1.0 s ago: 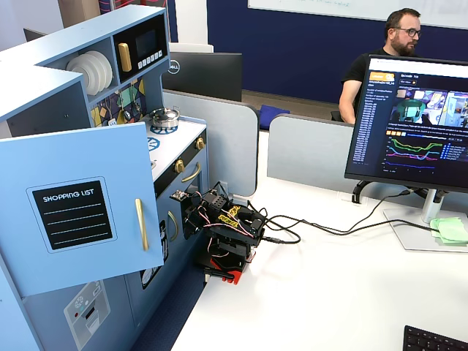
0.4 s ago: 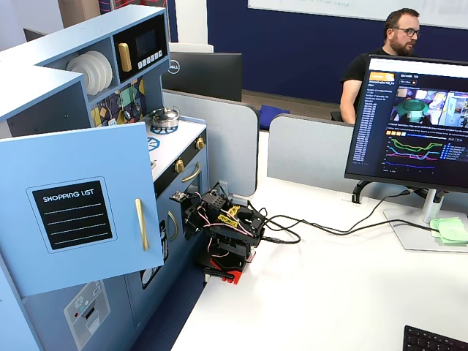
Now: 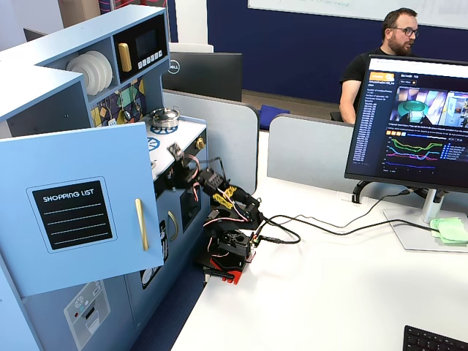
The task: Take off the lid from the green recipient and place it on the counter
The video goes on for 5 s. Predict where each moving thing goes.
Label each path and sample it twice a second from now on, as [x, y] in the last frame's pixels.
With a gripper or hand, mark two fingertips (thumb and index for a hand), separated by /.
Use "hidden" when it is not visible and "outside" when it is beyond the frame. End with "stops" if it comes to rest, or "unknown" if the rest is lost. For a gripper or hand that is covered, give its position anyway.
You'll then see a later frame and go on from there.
green lid: hidden hidden hidden hidden hidden [115, 130] [130, 127] [150, 126] [152, 139] [152, 142] [152, 143]
black robot gripper: [149, 203]/[148, 199] [132, 165]/[135, 146] [127, 160]/[130, 145] [127, 159]/[130, 148] [127, 157]/[130, 152] [127, 144]/[129, 141] [137, 132]/[141, 130] [152, 131]/[156, 129] [154, 144]/[160, 141] [162, 156]/[170, 151] [172, 167]/[182, 160]
human hand: outside outside outside outside outside outside outside [461, 281]/[461, 267] [436, 302]/[442, 288] outside outside

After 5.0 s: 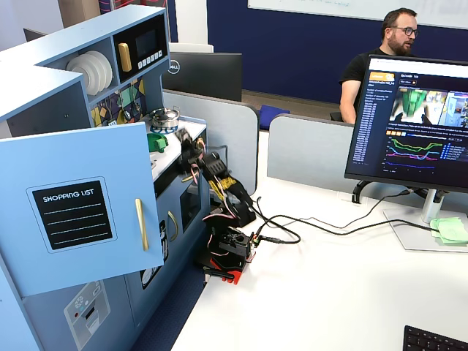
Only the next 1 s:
black robot gripper: [172, 167]/[182, 160] [170, 240]/[171, 235] [182, 245]/[184, 243]

